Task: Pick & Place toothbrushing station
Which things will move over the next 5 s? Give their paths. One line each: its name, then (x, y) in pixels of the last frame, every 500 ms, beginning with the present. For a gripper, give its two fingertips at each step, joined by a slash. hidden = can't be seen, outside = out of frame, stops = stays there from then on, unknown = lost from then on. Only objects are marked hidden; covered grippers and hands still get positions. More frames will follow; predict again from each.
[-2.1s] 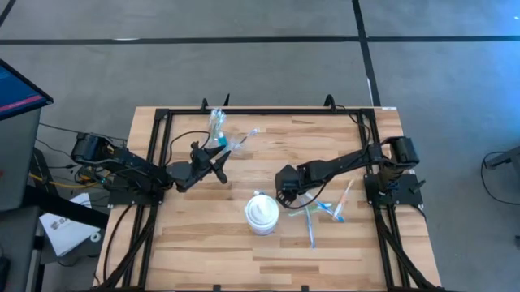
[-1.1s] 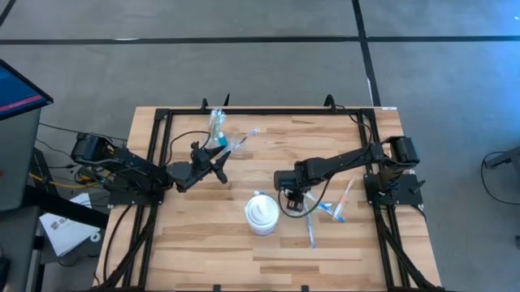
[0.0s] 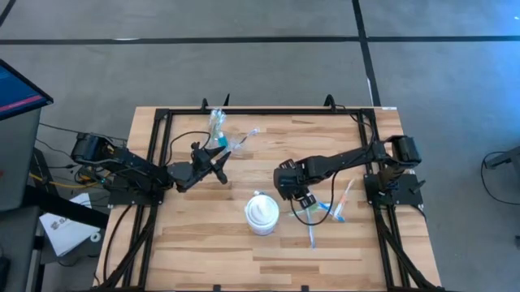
robot's right gripper: (292, 191)/(289, 184) (287, 191)/(282, 184) (286, 193)/(280, 186) (287, 194)/(281, 188) (286, 193)/(282, 187) (289, 188)/(291, 181) (288, 188)/(295, 182) (290, 190)/(298, 185) (290, 192)/(298, 188) stops

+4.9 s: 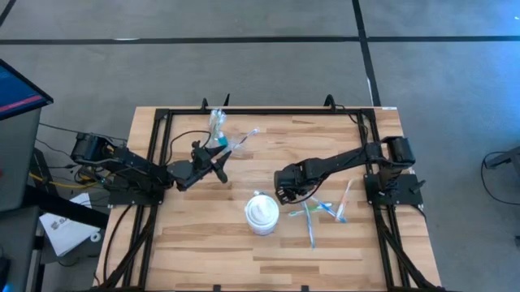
teal toothpaste tube: hidden hidden hidden hidden hidden hidden hidden hidden (271, 159) (268, 163) (263, 167)
robot's left gripper: (226, 146)/(231, 150) (227, 146)/(231, 151) (228, 148)/(232, 153) (228, 148)/(233, 153) (228, 148)/(233, 153) (229, 149)/(233, 154) (232, 152)/(236, 158) (236, 156)/(238, 162) (242, 155)/(242, 159) (244, 154)/(242, 155) (249, 160)/(247, 160)
robot's right gripper: (291, 195)/(299, 190) (286, 192)/(295, 189) (289, 191)/(298, 187) (290, 187)/(297, 185) (293, 186)/(297, 185) (296, 185)/(299, 182) (295, 169)/(298, 165) (289, 162)/(290, 157) (284, 159)/(283, 154) (281, 162)/(279, 157) (275, 163)/(274, 159)

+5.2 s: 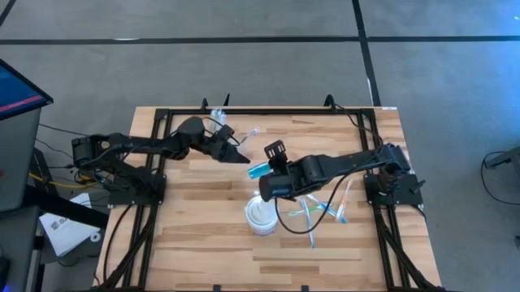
teal toothpaste tube: (262, 169) (261, 169) (261, 170) (261, 172) (261, 173) (261, 173) (262, 172) (263, 168) (252, 162) (234, 152) (223, 143)
robot's left gripper: (250, 162)/(248, 161) (252, 162)/(251, 161) (258, 171)/(257, 169) (257, 173)/(257, 171) (256, 182)/(256, 180) (256, 181)/(257, 179) (259, 177)/(259, 177) (263, 171)/(262, 172) (251, 169)/(250, 170) (232, 158)/(232, 160) (223, 149)/(224, 151)
robot's right gripper: (274, 164)/(272, 160) (272, 165)/(270, 161) (272, 166)/(270, 161) (272, 166)/(270, 162) (272, 167)/(270, 163) (272, 168)/(269, 163) (273, 168)/(270, 161) (279, 165)/(277, 158) (285, 159)/(284, 151) stops

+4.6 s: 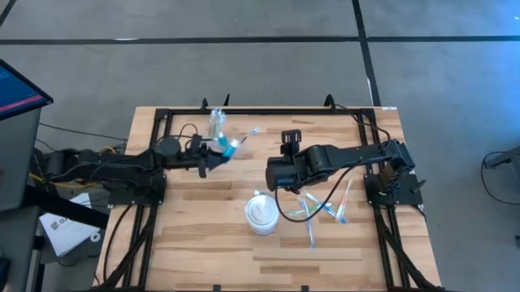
teal toothpaste tube: (231, 149) (221, 142) (214, 136) (211, 137) (216, 137) (221, 135) (224, 134) (226, 135) (225, 136) stops
robot's left gripper: (230, 156)/(230, 158) (221, 147)/(222, 149) (213, 141)/(216, 143) (211, 142)/(214, 144) (215, 143)/(219, 145) (221, 139)/(225, 141) (223, 137)/(227, 139) stops

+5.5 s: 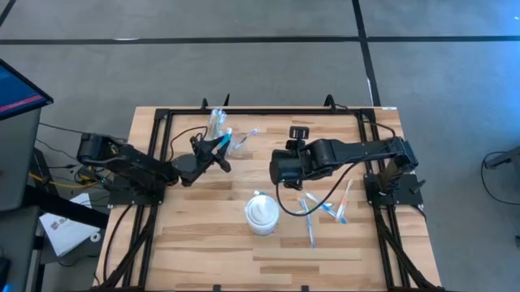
teal toothpaste tube: (263, 198) (263, 198) (263, 198) (263, 198) (263, 198) (263, 198) (263, 198) (263, 197) (261, 195) (257, 194) (253, 195)
robot's left gripper: (224, 137)/(229, 141) (226, 141)/(231, 146) (232, 149)/(236, 154) (233, 150)/(236, 155) (234, 151)/(237, 157) (234, 151)/(237, 157) (236, 155)/(239, 161) (236, 157)/(239, 162) (236, 157)/(239, 162) (236, 157)/(239, 163) (237, 168)/(239, 175)
robot's right gripper: (285, 154)/(286, 147) (289, 173)/(290, 166) (293, 188)/(294, 181) (290, 198)/(290, 191) (282, 207)/(282, 200) (280, 206)/(280, 199) (278, 204)/(278, 198) (275, 202)/(275, 196) (270, 198)/(271, 192) (269, 194)/(270, 187) (265, 194)/(265, 188)

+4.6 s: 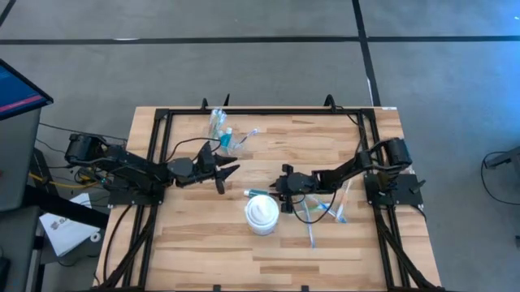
robot's left gripper: (237, 159)/(239, 165) (237, 172)/(239, 178) (236, 183)/(237, 189) (236, 186)/(236, 192) (236, 198)/(236, 204) (241, 198)/(242, 204) (240, 187)/(243, 192) (245, 176)/(248, 182) (244, 175)/(246, 180) (242, 173)/(244, 178) (235, 171)/(237, 176)
robot's right gripper: (269, 194)/(269, 187) (266, 194)/(266, 187) (269, 190)/(270, 184) (272, 189)/(273, 183) (272, 189)/(273, 183) (272, 189)/(273, 183) (272, 190)/(272, 184) (271, 191)/(271, 185) (269, 193)/(269, 187) (266, 192)/(266, 187) (259, 197)/(259, 192)

